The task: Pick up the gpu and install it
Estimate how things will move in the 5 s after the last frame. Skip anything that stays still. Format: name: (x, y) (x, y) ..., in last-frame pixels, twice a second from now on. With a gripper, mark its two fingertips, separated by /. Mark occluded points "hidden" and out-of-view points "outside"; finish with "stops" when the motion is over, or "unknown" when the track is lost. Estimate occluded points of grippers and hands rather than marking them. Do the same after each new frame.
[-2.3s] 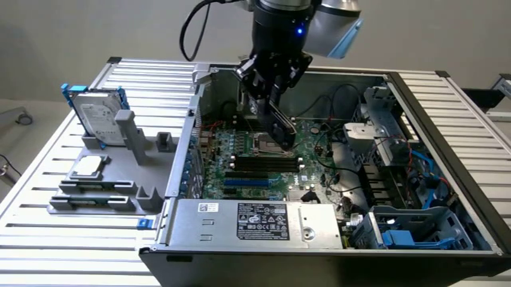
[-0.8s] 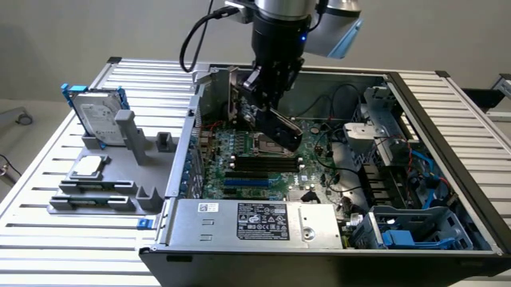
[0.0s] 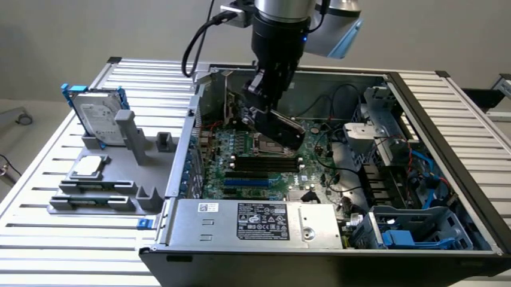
black graphics card: (263, 120) (263, 121) (263, 122) (263, 124) (262, 128) (262, 131) (262, 135) (262, 139) (262, 143) (262, 150) (261, 156)
gripper: (267, 114)/(263, 119) (267, 115)/(263, 121) (266, 117)/(263, 122) (266, 118)/(264, 124) (265, 121)/(264, 126) (265, 123)/(264, 129) (265, 128)/(264, 134) (264, 133)/(263, 139) (263, 136)/(263, 143) (263, 142)/(263, 149) (263, 147)/(263, 154)

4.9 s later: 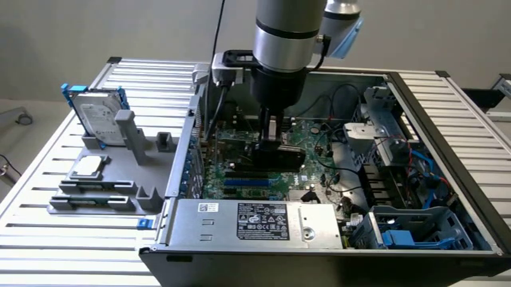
black graphics card: (262, 155) (259, 157) (253, 159) (248, 160) (246, 162) (246, 162) (246, 163) stops
gripper: (263, 147)/(263, 153) (262, 150)/(262, 157) (255, 152)/(255, 159) (252, 154)/(252, 161) (251, 155)/(251, 162) (250, 155)/(250, 162) (250, 156)/(250, 163) (250, 157)/(250, 164) stops

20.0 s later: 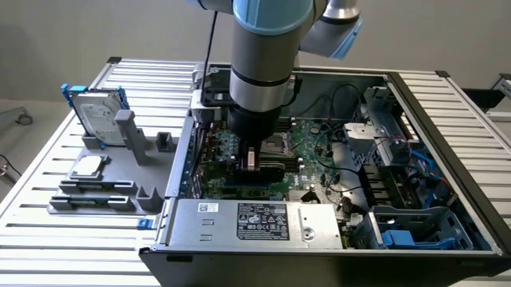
gripper: (244, 168)/(244, 175) (244, 169)/(244, 176) (244, 169)/(244, 176) (244, 164)/(244, 181) (244, 158)/(245, 182) (244, 152)/(245, 178) (244, 146)/(245, 172) stops

